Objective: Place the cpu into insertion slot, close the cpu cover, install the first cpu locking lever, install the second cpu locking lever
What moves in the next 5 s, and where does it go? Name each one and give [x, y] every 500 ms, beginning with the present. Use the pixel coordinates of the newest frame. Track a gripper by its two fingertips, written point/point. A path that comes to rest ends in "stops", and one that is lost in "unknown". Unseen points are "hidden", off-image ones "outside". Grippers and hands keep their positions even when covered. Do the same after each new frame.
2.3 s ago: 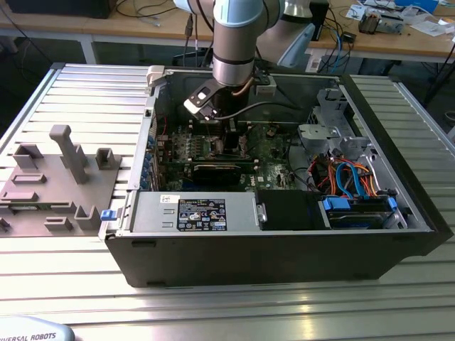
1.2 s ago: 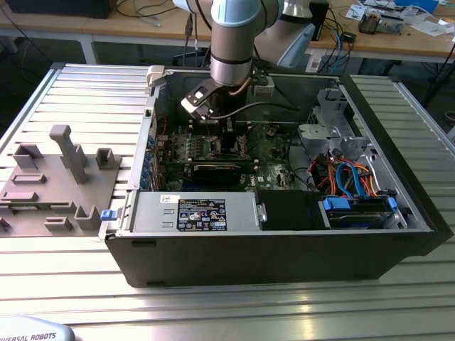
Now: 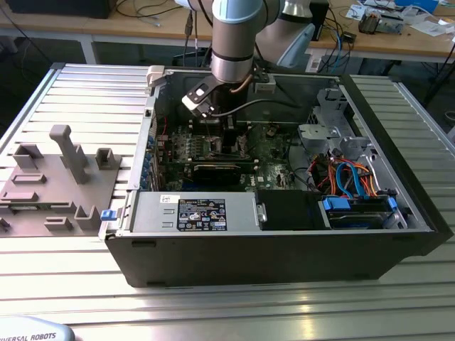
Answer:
gripper: [226, 152]/[224, 138] [226, 150]/[225, 138] [226, 147]/[225, 142] [226, 145]/[226, 144] [226, 145]/[226, 145] [227, 145]/[227, 145] [227, 142]/[227, 142] [228, 138]/[228, 137] [228, 129]/[228, 129] [229, 123]/[229, 123] [229, 122]/[229, 122]

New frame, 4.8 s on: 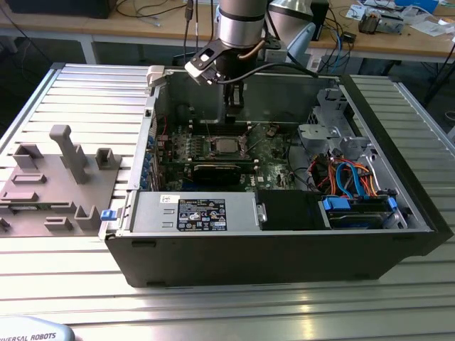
gripper: [229, 122]/[229, 122] [229, 122]/[229, 122] [230, 122]/[230, 122] [232, 122]/[232, 122] [233, 122]/[233, 122] [235, 122]/[235, 122] [237, 122]/[237, 122] [239, 122]/[238, 122] [240, 122]/[240, 122] stops

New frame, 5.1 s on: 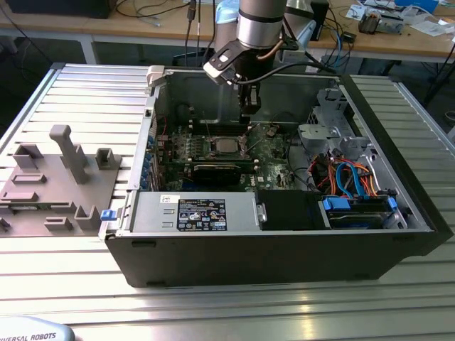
gripper: [243, 123]/[243, 122] [245, 123]/[245, 122] [246, 123]/[246, 122] [247, 123]/[247, 122] [249, 123]/[249, 122] [250, 123]/[250, 122] [251, 123]/[251, 122] [257, 122]/[256, 122] [259, 122]/[259, 122] stops

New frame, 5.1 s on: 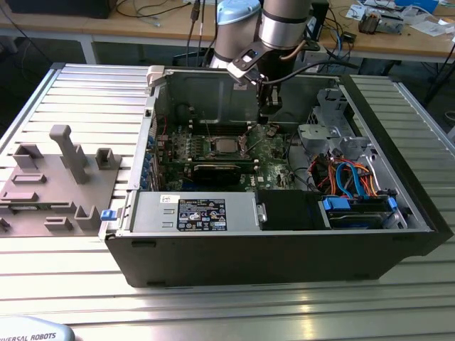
gripper: [261, 122]/[261, 122] [263, 122]/[263, 122] [264, 122]/[264, 122] [266, 122]/[266, 122] [267, 122]/[267, 122] [268, 122]/[268, 122] [269, 122]/[269, 122] [270, 122]/[270, 122] stops

